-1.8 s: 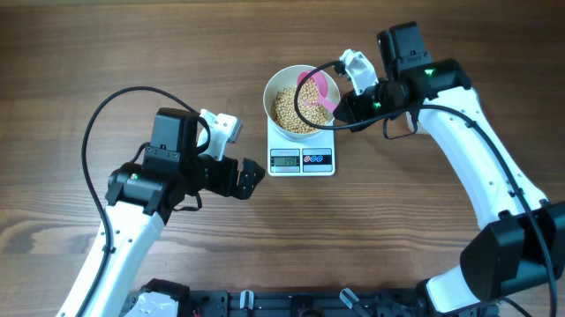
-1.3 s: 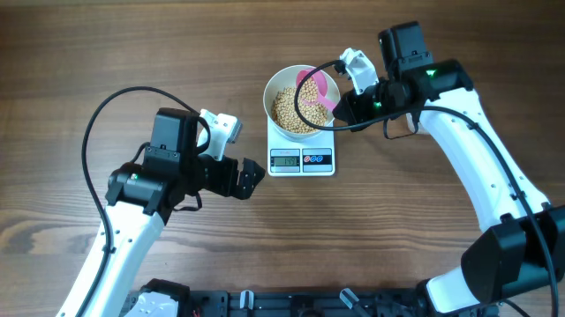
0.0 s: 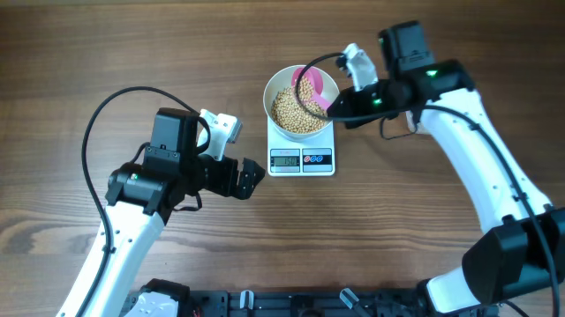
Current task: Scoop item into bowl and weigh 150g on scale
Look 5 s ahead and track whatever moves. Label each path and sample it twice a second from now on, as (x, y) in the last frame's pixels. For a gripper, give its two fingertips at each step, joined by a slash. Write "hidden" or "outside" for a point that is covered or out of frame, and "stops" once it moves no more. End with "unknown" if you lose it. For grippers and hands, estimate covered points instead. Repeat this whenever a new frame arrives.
pink measuring scoop: (314, 92) (388, 95) (462, 99) (463, 102) (465, 104) hidden (444, 104) (443, 119) stops
robot's right gripper: (332, 110)/(333, 110) (414, 85)/(414, 85) (470, 123)/(470, 123) (470, 126)/(470, 126) (475, 124)/(476, 124) (466, 119)/(467, 119) (450, 120)/(453, 120) (433, 123)/(469, 121) (534, 93)/outside (539, 95)/outside (513, 100)/outside

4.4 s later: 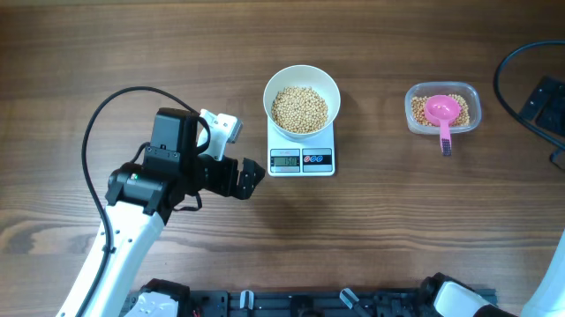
robot's right gripper: (539, 95)/outside (525, 99)/outside (486, 140)/(547, 152) (473, 163)/(527, 184) (486, 167)/(543, 193) (456, 111)/(518, 111) (416, 155)/(470, 148) (413, 159)/(466, 155) (406, 163)/(457, 158) stops

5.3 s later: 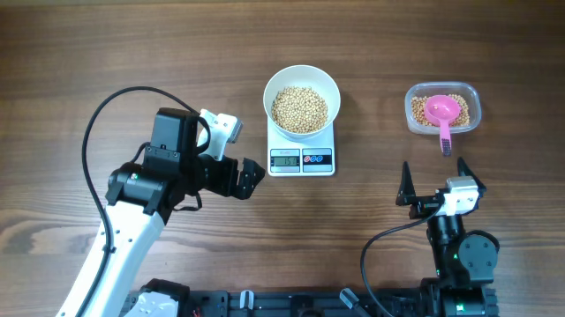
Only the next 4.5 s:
robot's left gripper: (226, 159)/(263, 173) (210, 157)/(251, 178) (193, 168)/(238, 189) (172, 162)/(219, 174) (159, 165)/(206, 171) (148, 168)/(195, 168) stops

